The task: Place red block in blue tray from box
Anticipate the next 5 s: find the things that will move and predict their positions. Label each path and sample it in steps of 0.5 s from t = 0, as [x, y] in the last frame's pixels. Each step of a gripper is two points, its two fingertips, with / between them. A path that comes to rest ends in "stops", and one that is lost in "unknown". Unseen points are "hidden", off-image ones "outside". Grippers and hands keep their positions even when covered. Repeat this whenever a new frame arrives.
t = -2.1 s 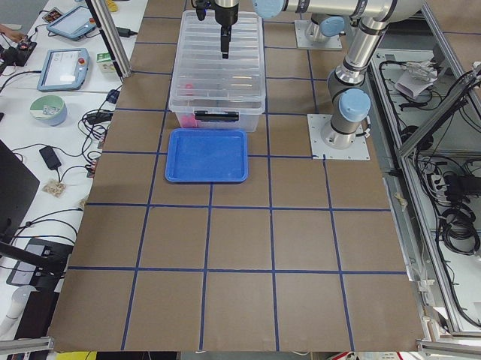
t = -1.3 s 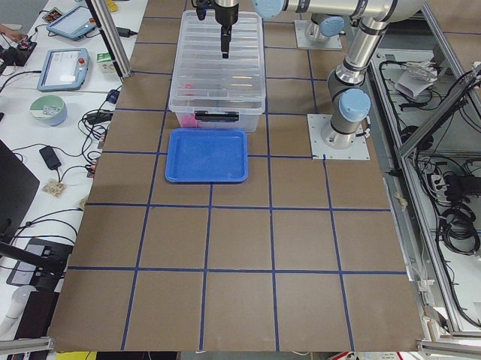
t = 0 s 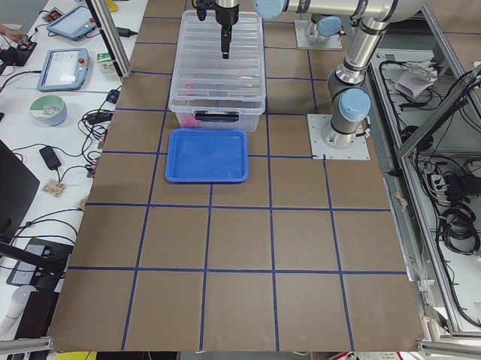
clear ribbed plastic box lid: [219, 54] [220, 45] [220, 35] [221, 28] stops
black robot gripper: [225, 59]/[225, 55] [225, 59]/[225, 55] [225, 59]/[225, 55] [225, 60]/[225, 55] [222, 65]/[222, 60] [226, 82]/[226, 77] [229, 100]/[230, 94] [231, 110]/[231, 104] [230, 113]/[231, 109] [226, 108]/[226, 104] [220, 98]/[220, 94]

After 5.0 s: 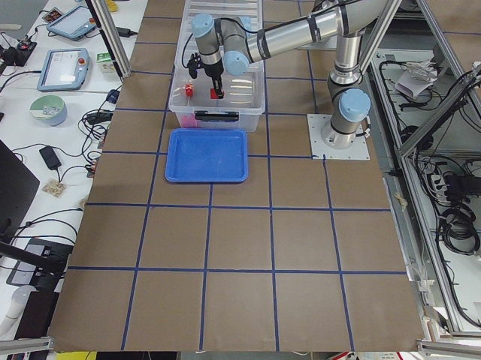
clear ribbed plastic box lid: [221, 28] [221, 28] [221, 28] [221, 28] [221, 28] [221, 28] [220, 37] [220, 46] [219, 52] [219, 58] [219, 58]
red block: [216, 94] [217, 117] [218, 141] [218, 159] stops
black robot gripper: [219, 98]/[219, 94] [219, 122]/[220, 117] [219, 145]/[220, 140] [219, 162]/[220, 157] [217, 158]/[218, 152] [215, 153]/[216, 146] [216, 108]/[216, 101] [219, 76]/[218, 70] [222, 65]/[221, 59] [224, 55]/[225, 50] [224, 55]/[224, 50]

